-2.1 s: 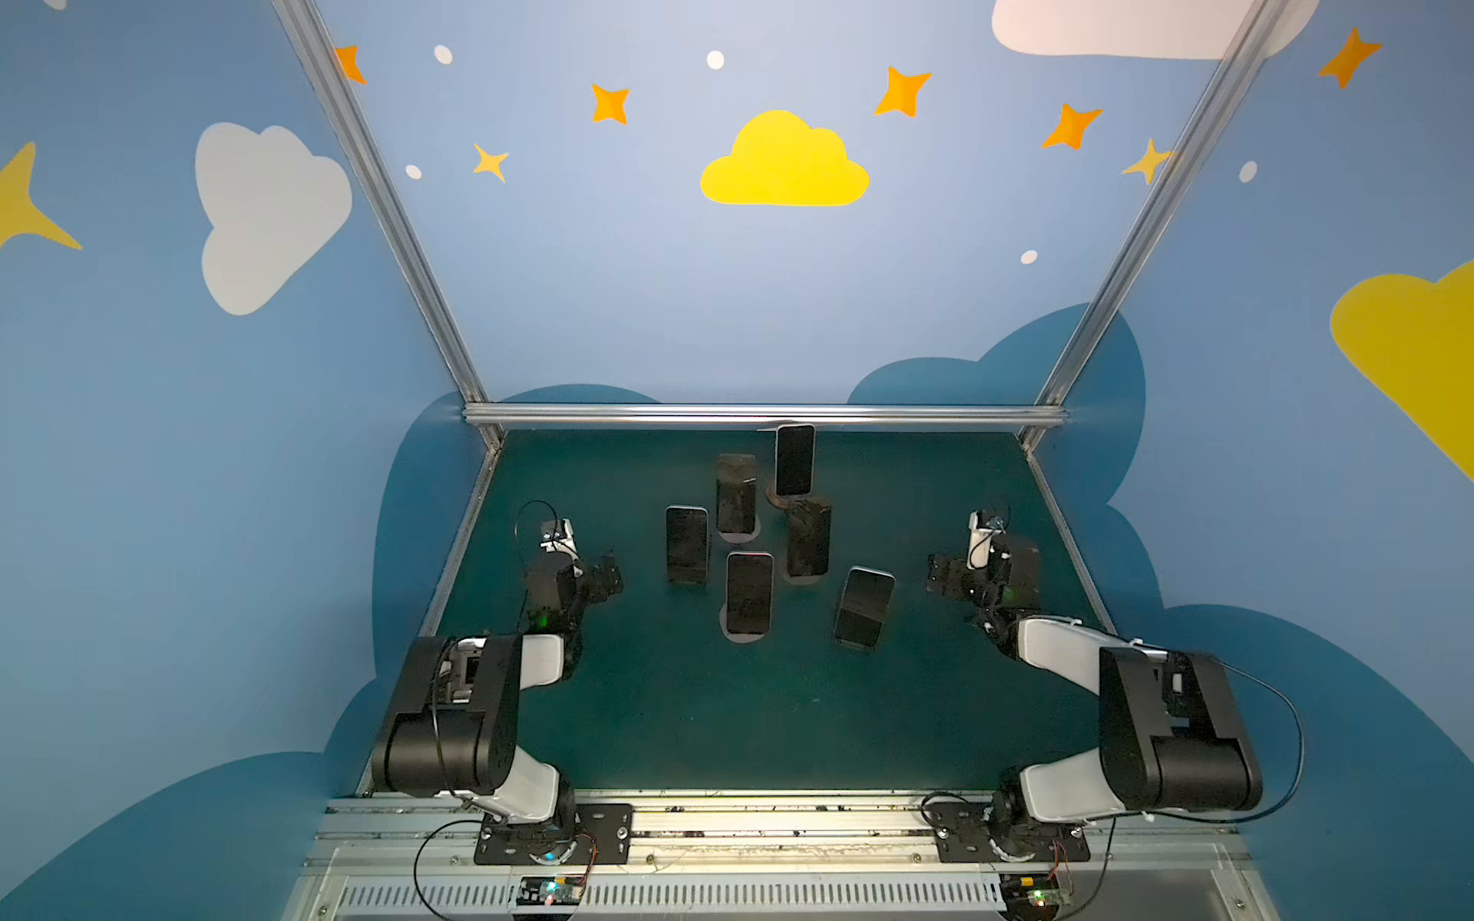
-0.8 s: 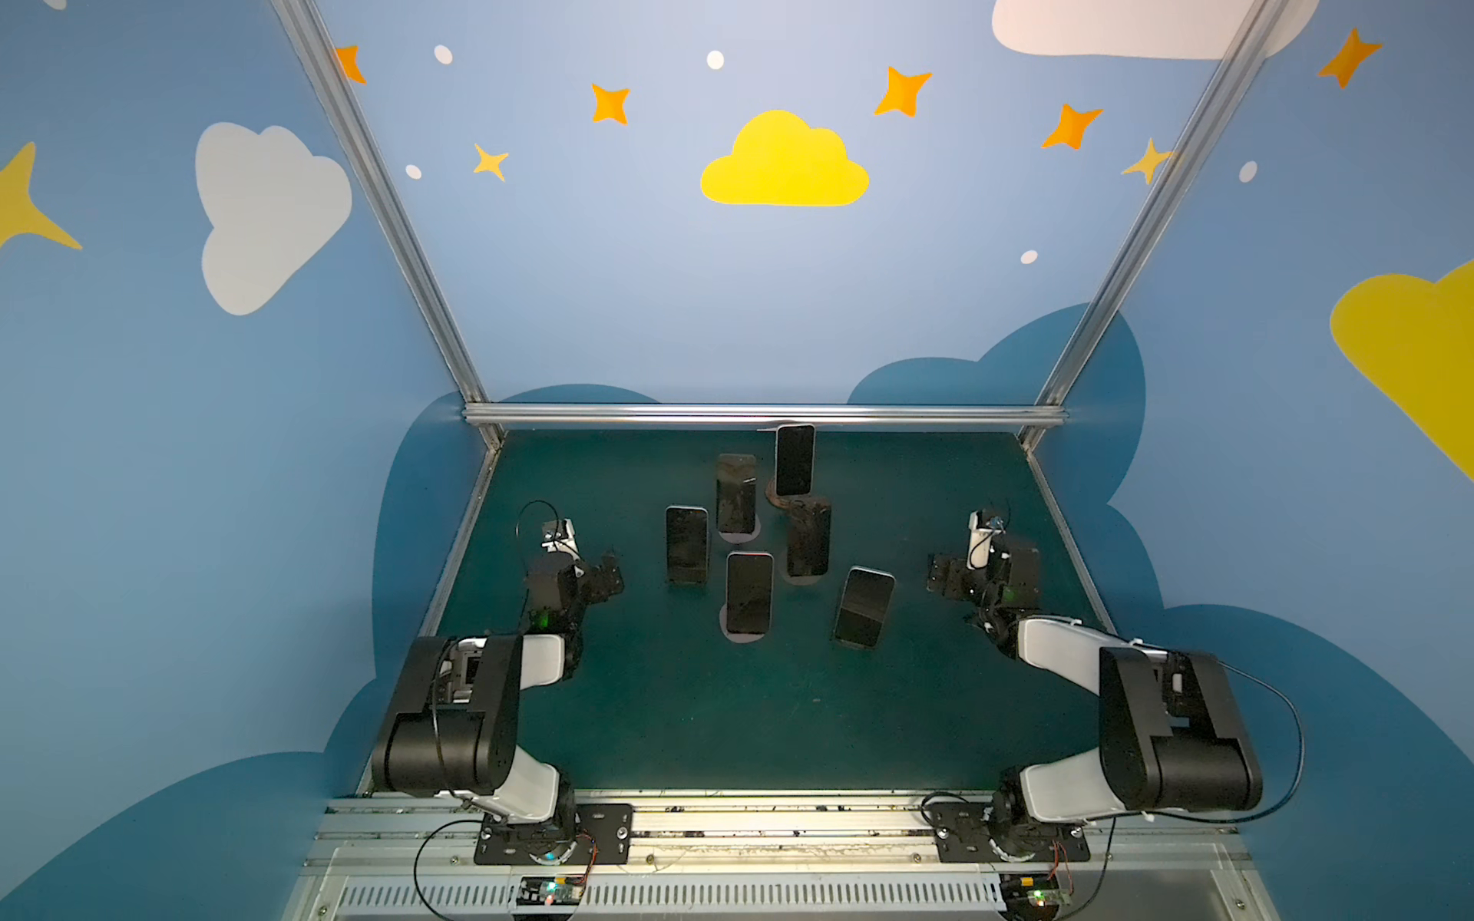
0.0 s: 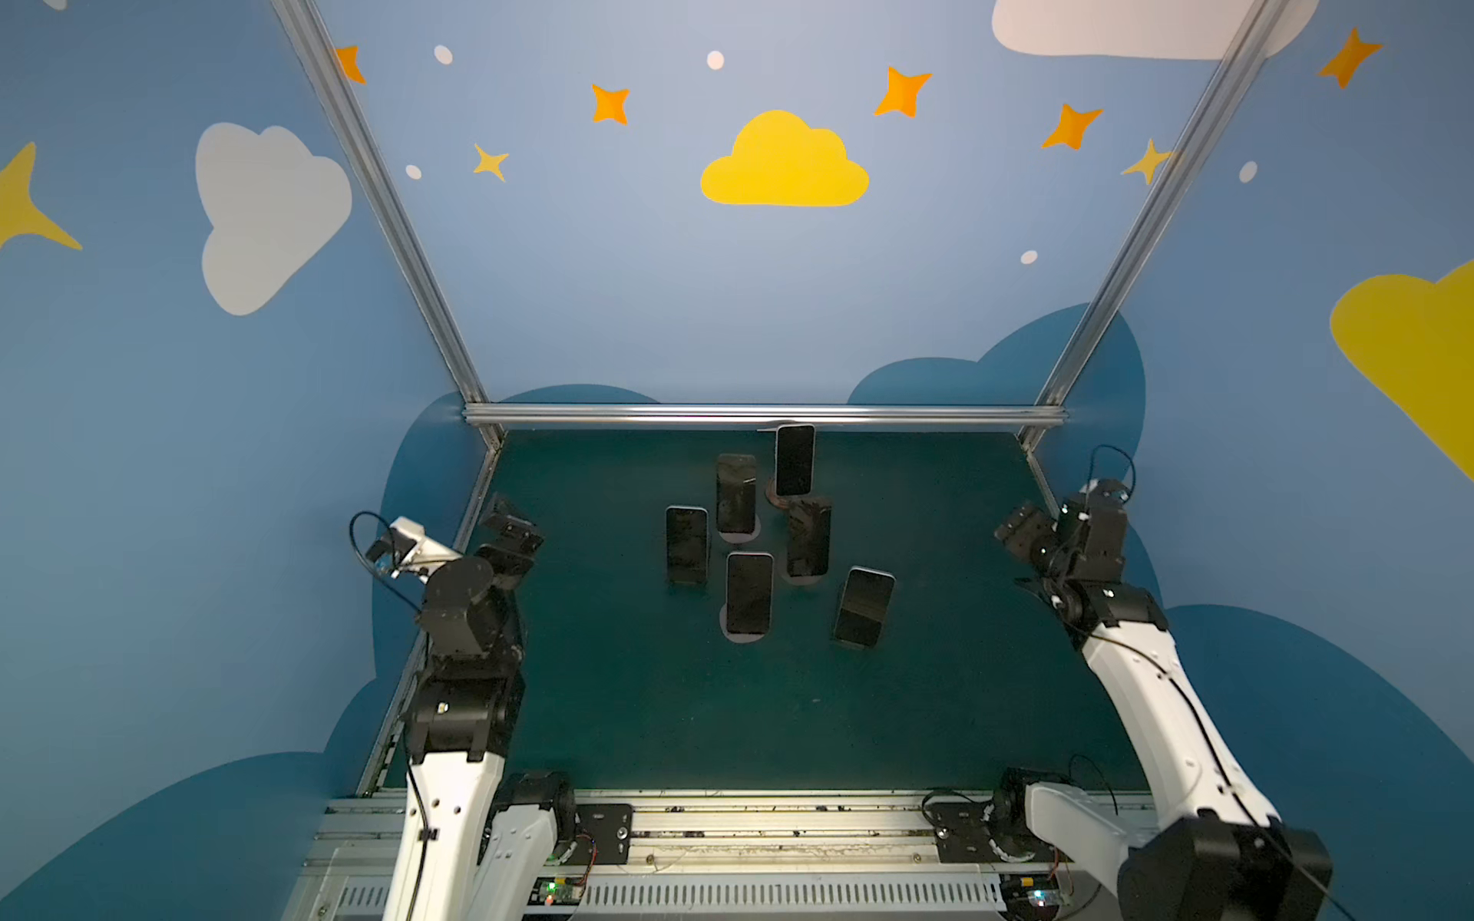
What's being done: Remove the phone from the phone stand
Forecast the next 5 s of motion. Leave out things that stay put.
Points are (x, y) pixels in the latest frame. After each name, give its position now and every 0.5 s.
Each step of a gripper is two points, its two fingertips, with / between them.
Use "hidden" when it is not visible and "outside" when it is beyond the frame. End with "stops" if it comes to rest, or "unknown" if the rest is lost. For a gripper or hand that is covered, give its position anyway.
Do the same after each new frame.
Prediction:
left gripper: (507, 511)/(539, 539) (532, 524)/(562, 547) (557, 536)/(586, 556) (580, 548)/(608, 564) stops
right gripper: (997, 539)/(1027, 507) (944, 555)/(976, 527) (891, 572)/(925, 547) (840, 587)/(878, 567) (838, 590)/(885, 581) (836, 592)/(889, 592) (834, 594)/(889, 601) stops

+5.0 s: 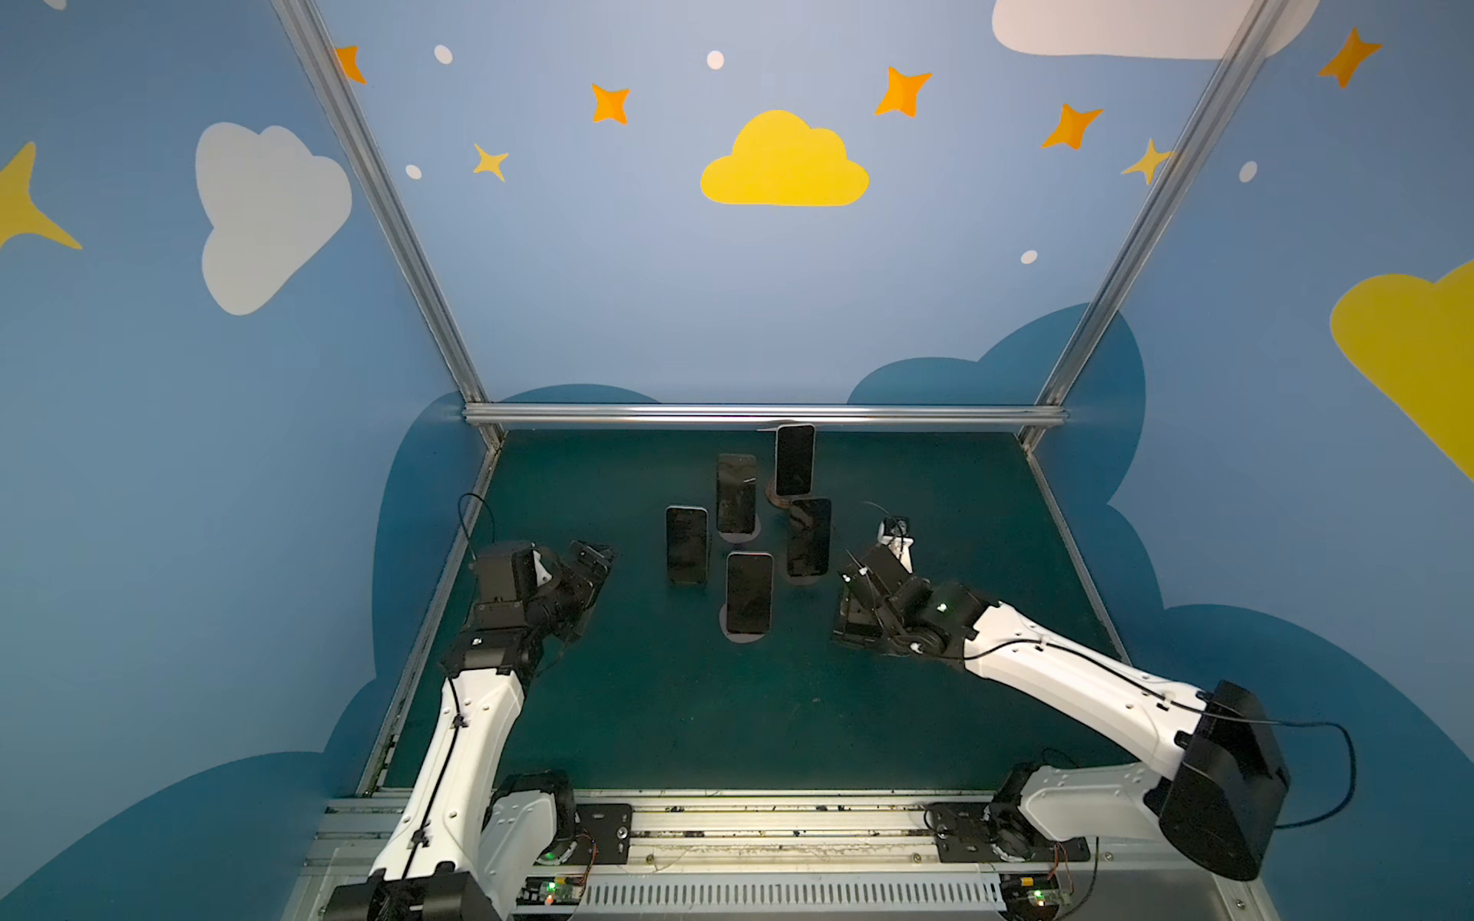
dark blue-edged smartphone: (864, 606) (884, 606) (900, 603) (920, 599) (935, 585) (935, 560) (929, 543) (917, 539) (912, 546) (914, 550) (912, 558)
right gripper: (841, 596)/(887, 606) (861, 596)/(907, 603) (876, 596)/(923, 601) (895, 594)/(943, 597) (913, 578)/(958, 580) (915, 549)/(958, 551) (909, 529)/(952, 531) (896, 520)/(940, 522) (891, 520)/(935, 520) stops

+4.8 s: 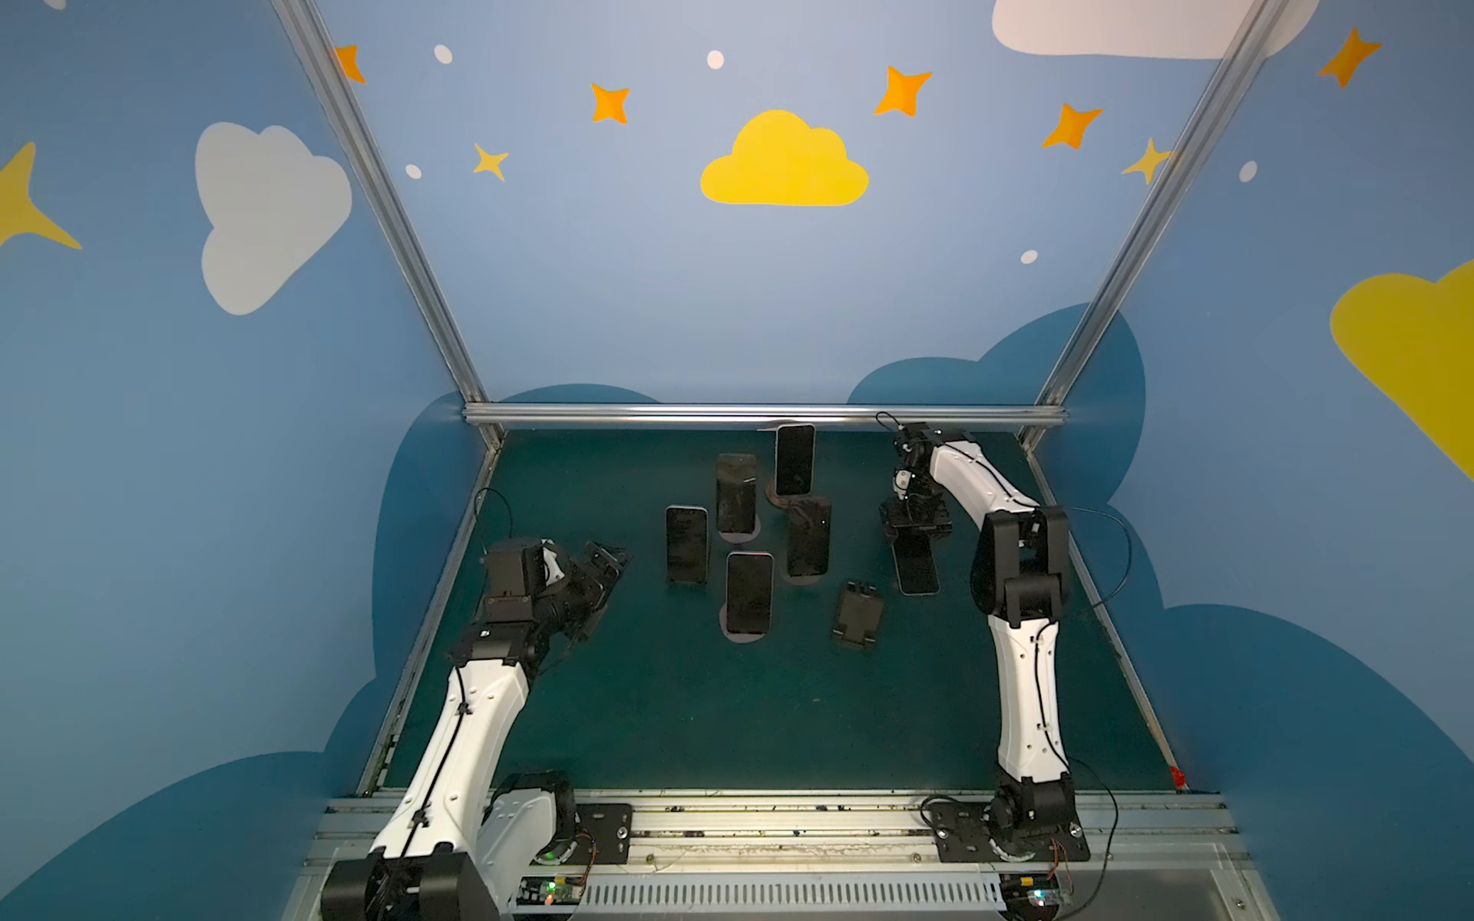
left gripper: (597, 546)/(626, 560) (597, 546)/(626, 560) (597, 546)/(626, 560) (601, 546)/(631, 562) (658, 536)/(677, 569) (779, 570)/(775, 618) (870, 588)/(854, 631) (907, 601)/(888, 641) (917, 599)/(891, 645) (912, 602)/(888, 646) (907, 606)/(885, 647)
right gripper: (887, 527)/(933, 527) (884, 530)/(933, 530) (880, 532)/(941, 532) (878, 532)/(946, 532) (895, 492)/(956, 500) (909, 525)/(955, 529) (926, 547)/(945, 510) (936, 550)/(956, 515) stops

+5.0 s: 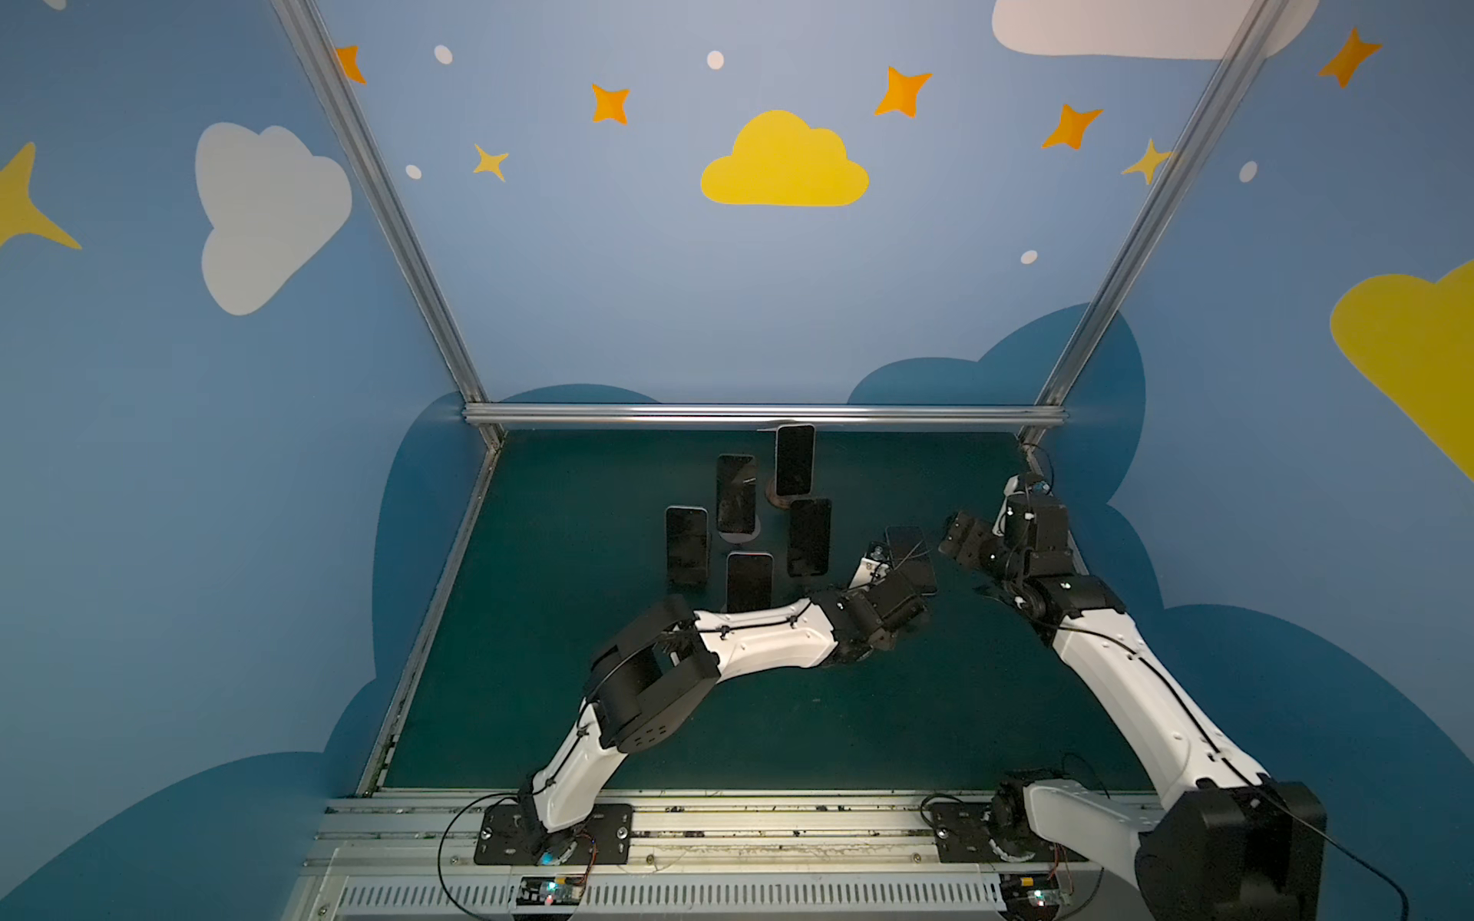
left gripper: (907, 606)/(884, 647) (905, 616)/(887, 644) (904, 609)/(886, 637) (876, 602)/(861, 632) (796, 569)/(784, 600) (686, 523)/(683, 555) (610, 499)/(622, 531) (592, 490)/(609, 525) (595, 487)/(614, 525) (599, 484)/(619, 525) (563, 488)/(591, 512)

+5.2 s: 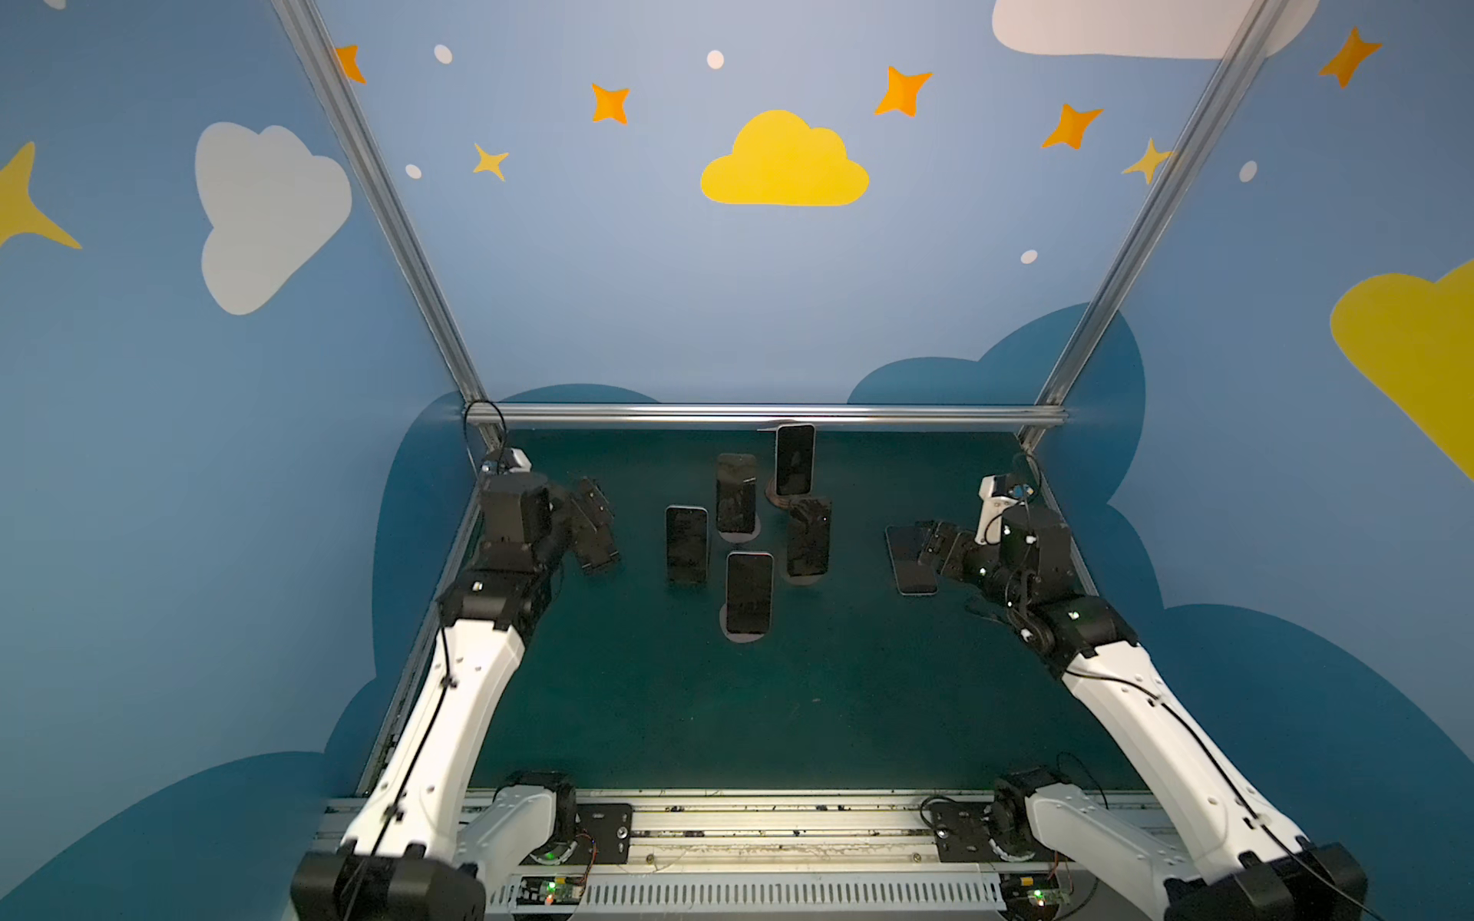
left gripper: (548, 490)/(578, 507) (587, 503)/(609, 535) (611, 510)/(629, 548) (620, 511)/(636, 548) stops
right gripper: (917, 564)/(930, 523) (818, 583)/(843, 551) (751, 587)/(788, 566) (718, 581)/(767, 570) (714, 583)/(768, 575) (709, 583)/(770, 578) (709, 583)/(774, 582) (711, 585)/(776, 585) stops

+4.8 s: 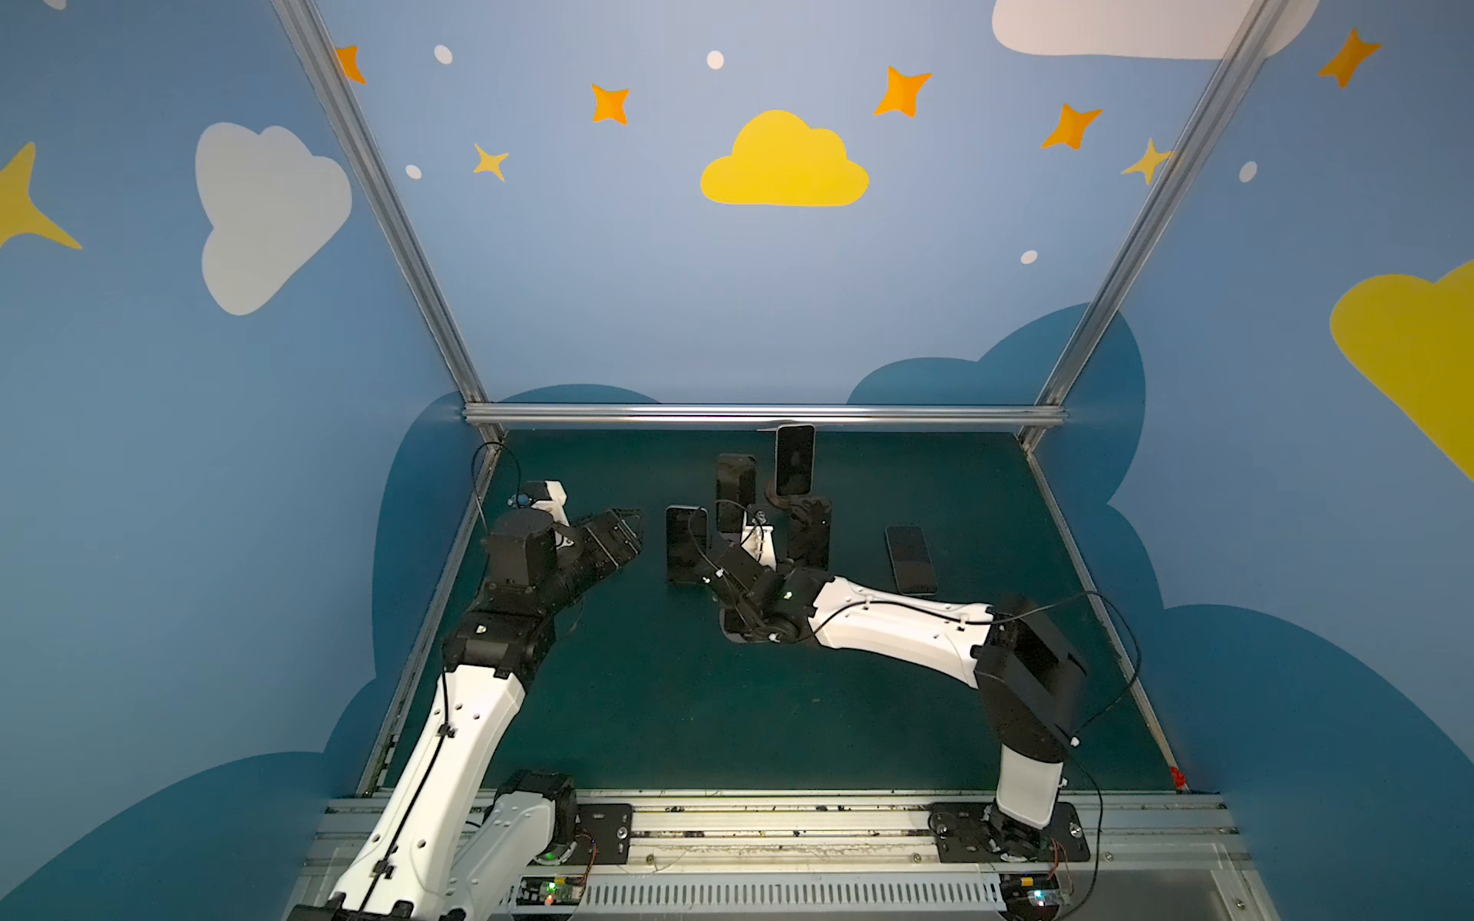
black silver-edged smartphone: (748, 592) (748, 592) (759, 590) (794, 587) (831, 583) (849, 576) (867, 569) stops
right gripper: (723, 585)/(771, 585) (723, 585)/(771, 585) (734, 583)/(782, 583) (770, 580)/(819, 580) (807, 575)/(856, 575) (826, 565)/(873, 565) (844, 555)/(890, 555) (848, 543)/(894, 543) stops

